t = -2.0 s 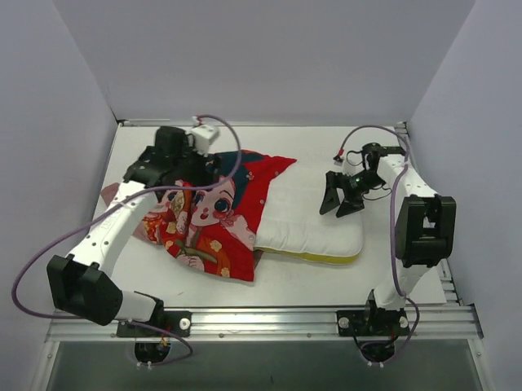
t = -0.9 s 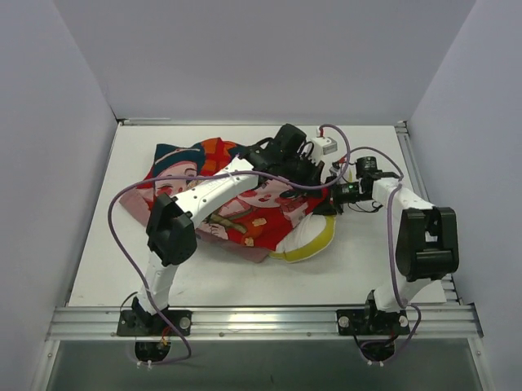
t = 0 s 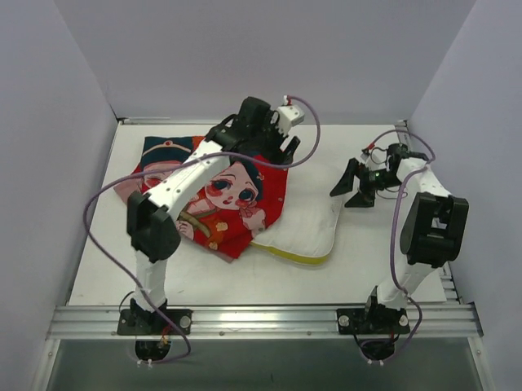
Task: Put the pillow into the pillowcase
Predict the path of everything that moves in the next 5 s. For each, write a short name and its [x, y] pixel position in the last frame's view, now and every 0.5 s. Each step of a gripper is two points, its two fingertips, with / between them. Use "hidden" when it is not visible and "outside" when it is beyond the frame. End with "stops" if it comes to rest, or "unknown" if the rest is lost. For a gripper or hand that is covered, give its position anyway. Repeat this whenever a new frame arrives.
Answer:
white pillow with yellow edge: [264, 201] [263, 201] [259, 202] [259, 190] [262, 184] [263, 180] [263, 179] [262, 180] [257, 182] [252, 185] [249, 203]
red cartoon-print pillowcase: [210, 192] [209, 192] [207, 189] [215, 179] [217, 172] [219, 169] [218, 169] [216, 170] [211, 175] [205, 181] [209, 189]
robot's left gripper: [276, 147]/[292, 164] [273, 158]/[285, 166] [298, 164]/[298, 164] [309, 142]/[320, 147] [206, 164]/[227, 175] [189, 200]/[208, 214] [207, 219]/[211, 245] [225, 223]/[224, 231] [266, 227]/[266, 227] [251, 255]/[251, 255] [250, 239]/[249, 263]
robot's right gripper: [330, 196]/[344, 207] [318, 194]/[326, 199] [315, 204]/[317, 206] [323, 169]/[327, 175] [292, 199]/[312, 184] [275, 235]/[280, 226] [279, 216]/[281, 215] [277, 215]/[279, 214] [252, 199]/[254, 199] [250, 210]/[259, 214] [304, 225]/[320, 227]

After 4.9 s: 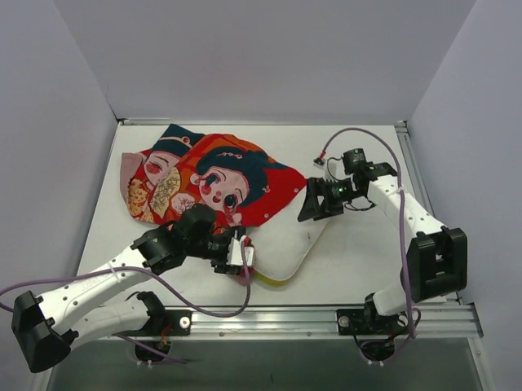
white pillow with yellow edge: [249, 203] [249, 204] [242, 199] [231, 201] [230, 202] [230, 202] [232, 201] [231, 199] [231, 201] [231, 203] [217, 229]
red cartoon-print pillowcase: [209, 188] [210, 194] [210, 191] [208, 201] [210, 204] [210, 204] [216, 199] [217, 197] [215, 200] [213, 204] [193, 238]
robot's left gripper: [249, 244]/[247, 267] [251, 219]/[258, 239] [310, 218]/[310, 218] [277, 229]/[280, 243] [285, 169]/[300, 184] [292, 187]/[296, 191] [331, 175]/[331, 175] [264, 178]/[277, 190] [254, 254]/[262, 277] [270, 265]/[270, 265] [293, 242]/[293, 242]
robot's right gripper: [299, 219]/[314, 219] [306, 232]/[322, 242] [296, 221]/[297, 223] [294, 218]/[299, 225] [310, 196]/[318, 204] [307, 199]/[310, 204] [296, 181]/[297, 185] [329, 188]/[336, 202] [292, 237]/[301, 246] [289, 234]/[290, 236] [288, 225]/[289, 227]

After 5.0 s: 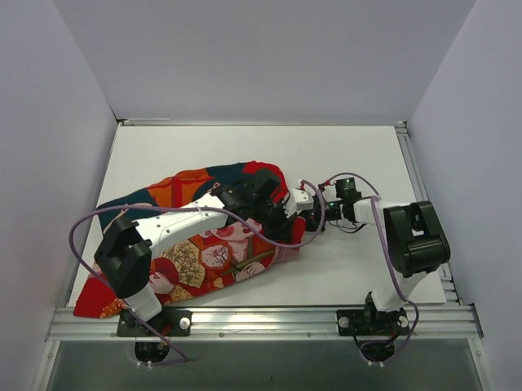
white pillow with yellow edge: [217, 229] [247, 205] [316, 159] [329, 160] [291, 200] [291, 200] [297, 202] [308, 207] [304, 203] stops
red cartoon-print pillowcase: [193, 238] [229, 218] [316, 183] [341, 181] [308, 207] [308, 207] [311, 207] [315, 210] [307, 203] stops
robot's left gripper: [293, 242]/[293, 242] [322, 169]/[322, 169] [411, 131]/[411, 131] [243, 191]/[257, 213] [202, 176]/[223, 185] [215, 193]/[231, 194] [238, 203]/[240, 203] [244, 210]/[244, 209] [225, 206]/[230, 200] [212, 213]/[217, 208] [233, 211]/[233, 210]
robot's right gripper: [288, 225]/[289, 227] [298, 173]/[298, 175] [357, 95]/[358, 94] [246, 200]/[253, 195] [265, 168]/[282, 158] [264, 193]/[274, 190] [250, 169]/[252, 168] [222, 180]/[224, 180] [246, 186]/[258, 187] [217, 187]/[232, 177] [229, 198]/[231, 196]

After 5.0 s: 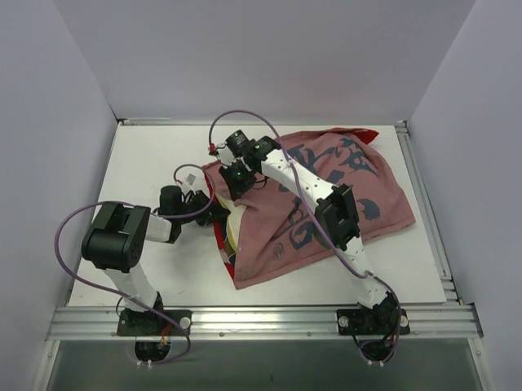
white pillow with yellow edge: [305, 203] [316, 201] [320, 206] [336, 175] [340, 169] [335, 174] [304, 177] [293, 177] stops
red cartoon-print pillowcase: [307, 203] [315, 200] [316, 208] [334, 176] [338, 169] [336, 174] [302, 181] [290, 182] stops
robot's left gripper: [230, 213]/[231, 212] [251, 199]/[254, 194] [198, 182]/[208, 181] [211, 181]/[221, 186] [236, 139]/[248, 149] [253, 155]/[253, 155] [217, 201]/[217, 201] [202, 195]/[219, 201] [195, 209]/[213, 216] [200, 209]/[216, 216] [211, 224]/[225, 232]
robot's right gripper: [232, 200]/[234, 199] [225, 197]/[227, 196] [259, 251]/[272, 240] [295, 207]/[303, 190] [308, 216]/[326, 200] [331, 215]/[352, 211] [316, 195]/[335, 192] [342, 219]/[363, 215] [328, 246]/[348, 248] [335, 249]/[337, 249] [340, 248]/[359, 250]

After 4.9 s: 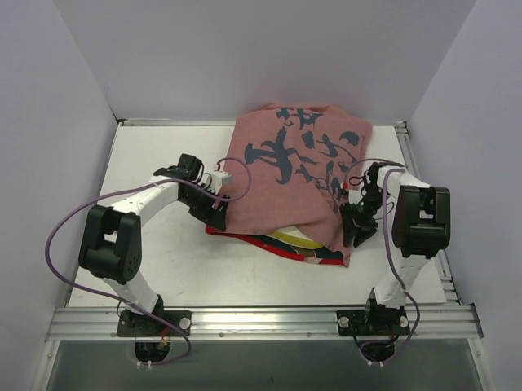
white pillow with yellow edge: [294, 179] [294, 179] [293, 167] [300, 136] hidden hidden hidden hidden hidden hidden hidden
red cartoon-print pillowcase: [293, 182] [293, 182] [293, 168] [304, 133] [314, 119] [308, 111] [293, 119] [259, 157] [285, 195] [297, 213] [297, 213]
robot's left gripper: [212, 221]/[225, 229] [210, 227]/[220, 233] [211, 210]/[211, 210] [190, 46]/[190, 46] outside outside outside outside [222, 69]/[222, 69] [190, 109]/[213, 116] [181, 170]/[200, 168]
robot's right gripper: [345, 245]/[355, 246] [337, 258]/[349, 260] [354, 219]/[356, 219] [442, 71]/[444, 71] [464, 44]/[467, 44] [463, 28]/[467, 27] [455, 73]/[461, 70] [454, 78]/[461, 75] [393, 124]/[396, 124] [406, 195]/[429, 195] [324, 239]/[327, 231]

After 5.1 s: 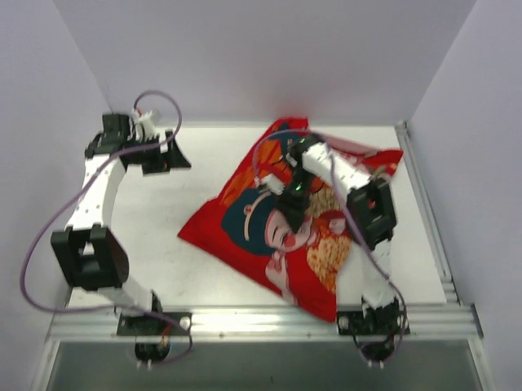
red cartoon-print pillowcase: [297, 213] [295, 213] [282, 219] [254, 208] [252, 208] [253, 208] [260, 204] [260, 203] [262, 198] [266, 186] [266, 185]
robot's left gripper: [172, 169]/[192, 165] [181, 176]/[201, 176] [246, 220]/[257, 234] [182, 148]/[202, 156] [210, 188]/[227, 198] [205, 189]/[223, 199] [201, 192]/[219, 201] [191, 194]/[211, 201] [195, 204]/[215, 209] [194, 168]/[214, 171] [140, 172]/[164, 172]
robot's right gripper: [293, 232]/[296, 223] [299, 158]/[313, 150] [343, 199]/[350, 196] [298, 238]/[302, 235] [324, 191]/[338, 187] [343, 201]/[345, 201] [373, 186]/[390, 182] [331, 201]/[344, 196] [333, 210]/[345, 211] [361, 185]/[379, 185] [317, 243]/[329, 234]

